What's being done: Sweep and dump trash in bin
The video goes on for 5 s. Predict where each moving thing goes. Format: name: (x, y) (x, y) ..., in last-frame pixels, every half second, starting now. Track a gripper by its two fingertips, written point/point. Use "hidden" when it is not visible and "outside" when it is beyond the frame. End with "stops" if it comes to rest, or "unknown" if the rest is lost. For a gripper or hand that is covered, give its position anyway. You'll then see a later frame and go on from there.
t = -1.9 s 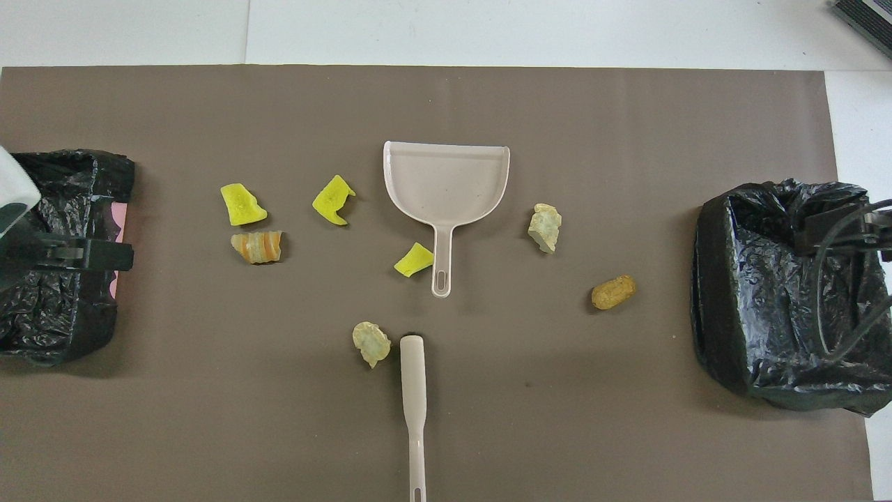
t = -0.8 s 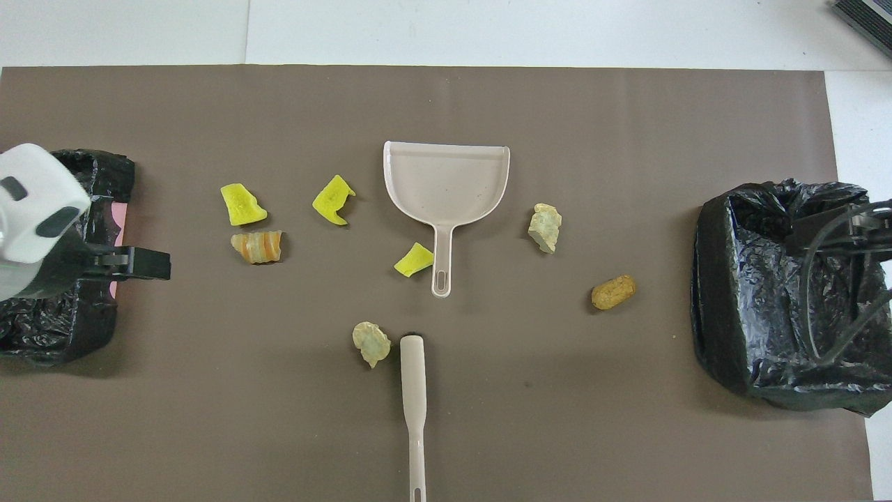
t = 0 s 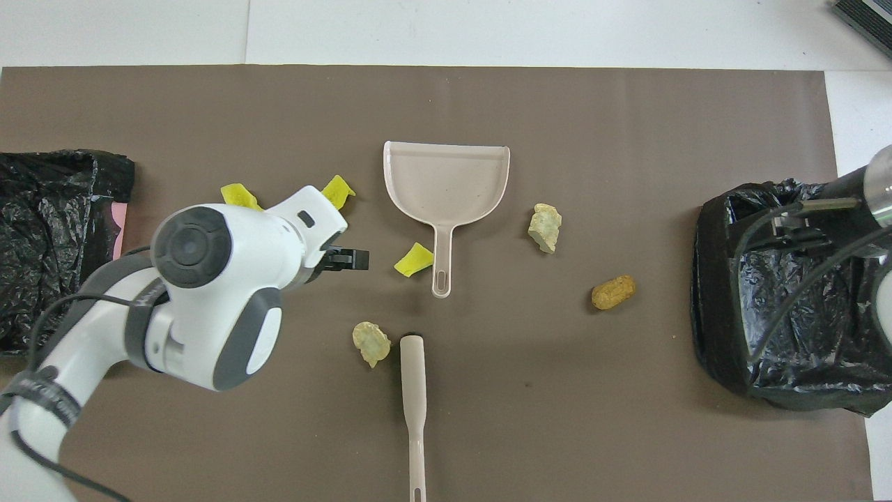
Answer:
beige dustpan: (446, 195) (446, 195) (446, 195) (446, 195) (446, 195) (446, 195) (446, 195) (446, 195) (442, 193) (443, 184) (457, 174)
beige hand brush: (414, 418) (414, 418) (414, 418) (414, 418) (414, 418) (414, 418) (414, 418) (414, 418) (414, 418) (403, 413) (366, 395)
robot's left gripper: (387, 267)/(338, 262) (388, 254)/(366, 253) (405, 262)/(370, 260) (406, 280)/(357, 278) (402, 352)/(348, 346) (432, 454)/(377, 447) (440, 464)/(386, 458) (438, 462)/(384, 457) (425, 465)/(396, 462) (408, 457)/(393, 456) (338, 422)/(322, 422)
robot's right gripper: (759, 237)/(687, 242) (673, 228)/(606, 232) (590, 215)/(530, 214) (558, 198)/(500, 194) (532, 204)/(475, 199) (475, 227)/(424, 222) (472, 239)/(430, 235) (460, 268)/(429, 267) (456, 272)/(438, 272) (464, 260)/(446, 262) (528, 254)/(511, 262)

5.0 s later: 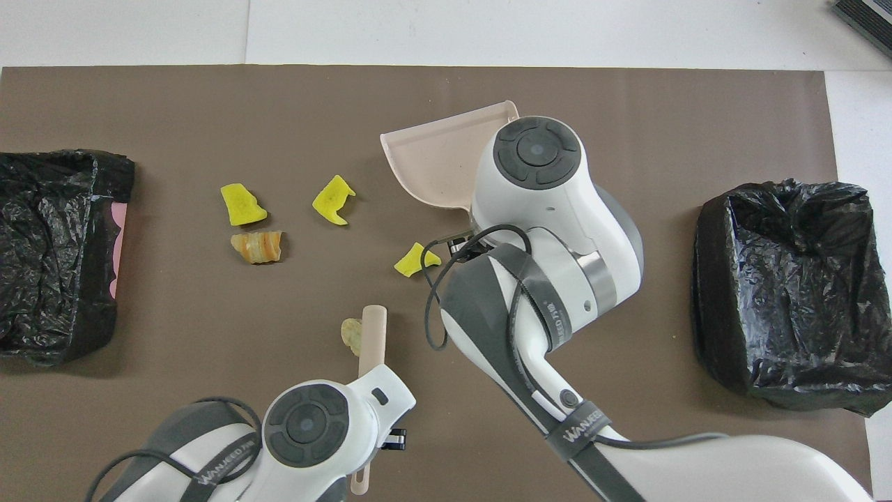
beige dustpan: (457, 173) (463, 194) (490, 214) (495, 238) (447, 248) (425, 254) (462, 259) (481, 262) (459, 266) (441, 267) (435, 266)
beige hand brush: (368, 396) (300, 356) (220, 300) (188, 235) (182, 218) (194, 219) (219, 227) (272, 246) (309, 254) (291, 229) (282, 216)
yellow sponge scrap: (243, 205) (243, 205) (243, 205) (243, 205) (243, 205) (243, 205) (252, 209) (300, 228) (342, 244) stops
notched yellow sponge scrap: (333, 199) (333, 199) (333, 199) (333, 199) (333, 199) (333, 199) (333, 199) (338, 199) (348, 198) stops
striped pastry piece: (256, 247) (256, 247) (256, 247) (256, 247) (256, 247) (256, 247) (258, 247) (288, 267) (316, 287) stops
rounded pale pastry piece: (358, 337) (334, 325) stops
robot's left gripper: (341, 423)/(325, 423) (256, 370)/(239, 371) (188, 304)/(172, 308) (191, 260)/(176, 264) (194, 260)/(178, 263) (204, 259)/(189, 261) (241, 271)/(227, 272) (304, 294)/(290, 294) (312, 289)/(298, 288) (278, 256)/(264, 253) (297, 283)/(283, 279)
robot's right gripper: (527, 253)/(509, 261) (569, 243)/(559, 258) (607, 225)/(606, 244) (603, 228)/(603, 247) (523, 243)/(520, 261) (508, 251)/(506, 268) (574, 243)/(574, 261) (581, 239)/(581, 258) (535, 252)/(535, 270) (525, 254)/(524, 272) (523, 255)/(522, 272)

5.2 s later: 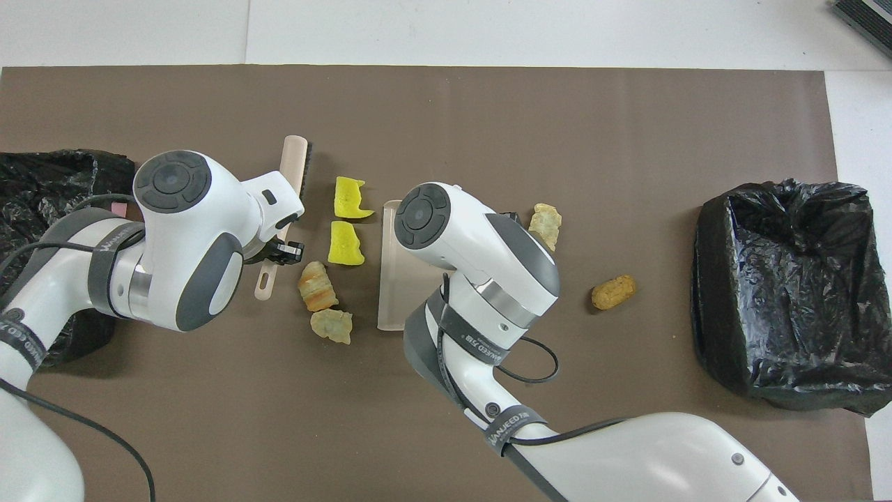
beige dustpan: (435, 266) (432, 266) (432, 267) (436, 272) (435, 273) (433, 273) (433, 273) (437, 267) (446, 252) (535, 211) (652, 197)
beige hand brush: (283, 215) (344, 280) (350, 292) (294, 344) (313, 346) (356, 319) (364, 303) (342, 311) (326, 339) (374, 386) (402, 397)
yellow sponge scrap: (344, 244) (367, 281) (386, 292) (393, 303) (393, 306) (405, 301) (428, 288) (442, 276) (452, 262) (543, 227) (664, 215)
notched yellow sponge scrap: (351, 198) (384, 243) (401, 256) (403, 261) (401, 263) (405, 260) (422, 250) (439, 237) (451, 220) (545, 180) (666, 166)
striped pastry piece: (316, 287) hidden hidden (318, 294) (332, 286) (374, 268) (398, 258) (408, 248) (418, 231) (508, 188) (627, 174)
rounded pale pastry piece: (332, 325) (332, 331) (330, 332) (330, 332) (339, 331) (374, 315) (402, 303) (412, 294) (419, 278) (505, 239) (625, 226)
robot's left gripper: (311, 298)/(298, 293) (348, 333)/(334, 328) (319, 320)/(303, 323) (293, 387)/(277, 393) (340, 381)/(326, 387) (370, 353)/(356, 354) (381, 340)/(367, 339) (330, 354)/(314, 355) (341, 413)/(323, 413) (402, 439)/(386, 440) (414, 437)/(399, 438)
robot's right gripper: (522, 255)/(522, 272) (523, 255)/(522, 273) (533, 248)/(534, 265) (523, 241)/(526, 258) (521, 244)/(524, 261) (520, 244)/(523, 261) (520, 245)/(523, 262) (520, 244)/(523, 261) (564, 214)/(565, 233) (652, 190)/(652, 210) (771, 182)/(772, 202)

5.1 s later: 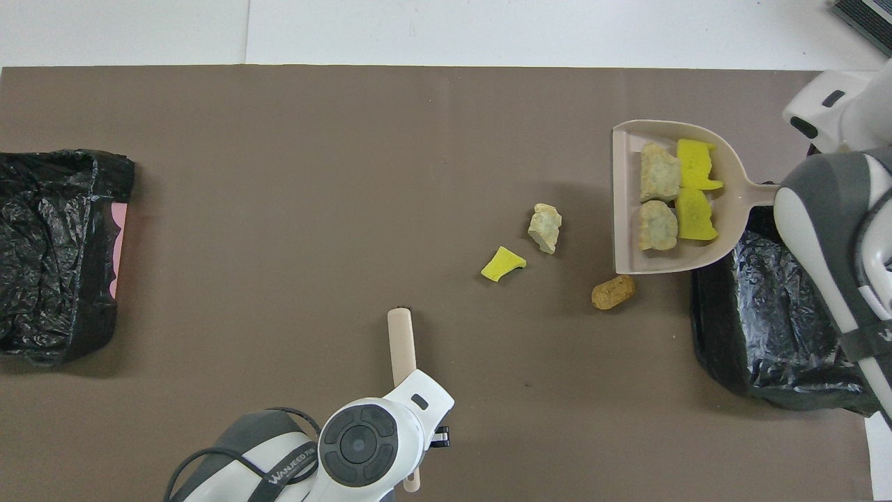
beige dustpan: (682, 197) (723, 213) (820, 286) (871, 321) (891, 327) (891, 319) (891, 314) (891, 308) (880, 299) (799, 291) (667, 263)
yellow sponge scrap: (695, 215) (737, 232) (836, 301) (884, 330) hidden (877, 330) (873, 332) (858, 334) (839, 336) hidden hidden
notched yellow sponge scrap: (697, 165) (737, 180) (829, 251) (870, 283) (884, 288) (882, 282) (873, 282) hidden hidden hidden hidden
striped pastry piece: (658, 173) (698, 189) (791, 264) (837, 303) (853, 314) (815, 303) (784, 296) (783, 296) (783, 296) hidden (783, 296)
rounded pale pastry piece: (656, 226) (696, 242) (797, 317) (853, 358) (878, 365) (835, 352) (801, 346) (801, 346) (801, 346) hidden hidden
robot's left gripper: (417, 437)/(402, 439) (417, 435)/(402, 437) (425, 430)/(402, 433) (421, 385)/(369, 397) (334, 339)/(279, 351) (216, 330)/(156, 331) (120, 295)/(47, 292) (82, 251)/(1, 247) (89, 235)/(7, 232) (69, 234)/outside (65, 245)/outside
robot's right gripper: (807, 183)/(809, 203) outside outside outside outside outside outside outside outside outside (773, 272)/(768, 292)

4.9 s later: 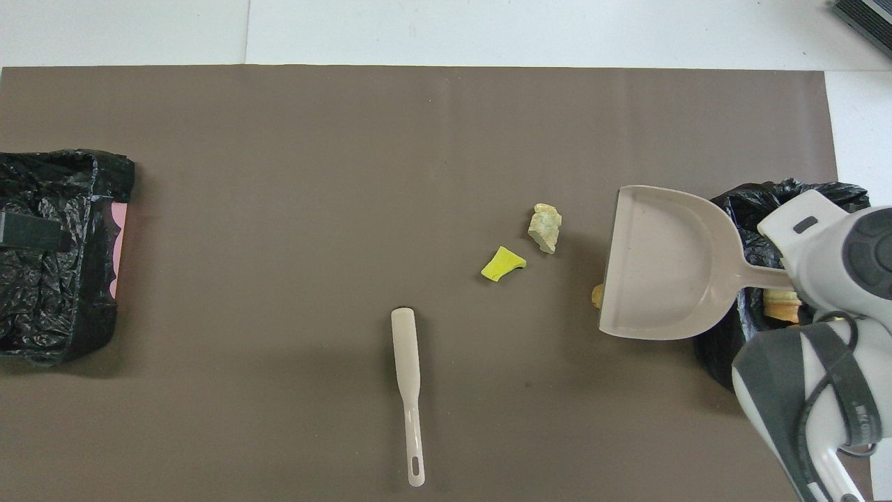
beige dustpan: (680, 266) (609, 245) (533, 200) (503, 189) (468, 182) (436, 179) (419, 179) (424, 185) stops
robot's left gripper: (61, 241)/outside (98, 268)/(15, 264) (82, 258)/outside (83, 259)/outside (83, 259)/outside (81, 258)/outside (59, 245)/outside (62, 219)/outside (178, 145)/(108, 150) (260, 134)/(196, 137) (392, 180)/(336, 183)
robot's right gripper: (803, 270)/(800, 291) (676, 274)/(666, 290) (601, 280)/(586, 290) (540, 278)/(522, 282) (481, 266)/(462, 267) (435, 267)/(417, 267) (432, 264)/(405, 262) (444, 274)/(389, 270) (441, 355)/(384, 356) (442, 422)/(390, 425) (433, 440)/(404, 442)

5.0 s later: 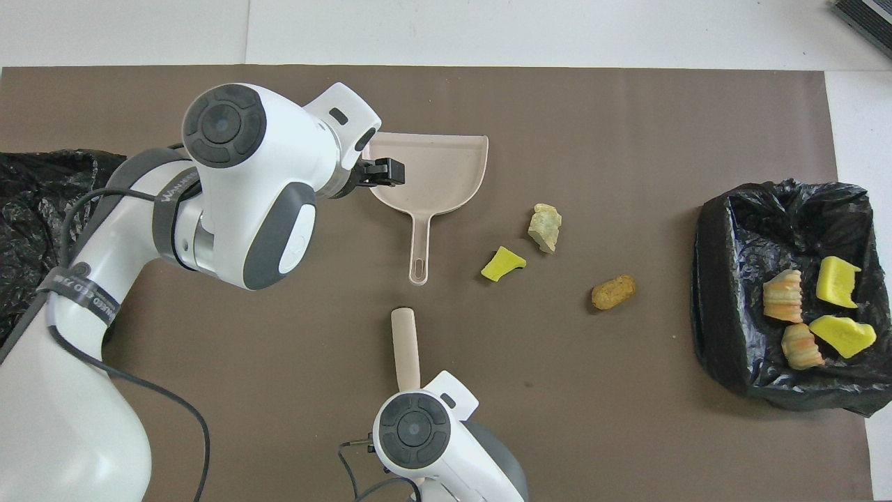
beige dustpan: (424, 185) (424, 185) (424, 185) (424, 185) (415, 185) (407, 185) (358, 180) (319, 211) (316, 233) (322, 251) (326, 257)
beige hand brush: (410, 393) (425, 386) (484, 363) hidden hidden hidden (525, 315) (518, 290) (542, 275) (594, 263) (594, 265)
small yellow sponge scrap: (502, 264) (502, 264) (502, 264) (502, 264) (502, 264) (500, 263) (480, 262) (469, 262) stops
brown nugget: (613, 291) (613, 291) (613, 291) hidden (613, 291) (605, 290) (520, 269) (499, 262) stops
robot's left gripper: (390, 178)/(334, 181) (417, 222)/(366, 224) (427, 229)/(377, 231) (433, 242)/(383, 243) (417, 242)/(400, 242) (392, 240)/(374, 240) (339, 239)/(321, 233) (250, 263)/(236, 249) (245, 287)/(237, 269) (256, 294)/(249, 277) (282, 307)/(275, 290)
robot's right gripper: (434, 440)/(403, 442) (433, 426)/(418, 425) (511, 403)/(495, 399) (603, 383)/(587, 377) (641, 400)/(626, 394) (597, 374)/(582, 369) (539, 364)/(525, 361) (515, 340)/(500, 338) (597, 308)/(581, 307) (600, 310)/(585, 310) (568, 318)/(553, 320)

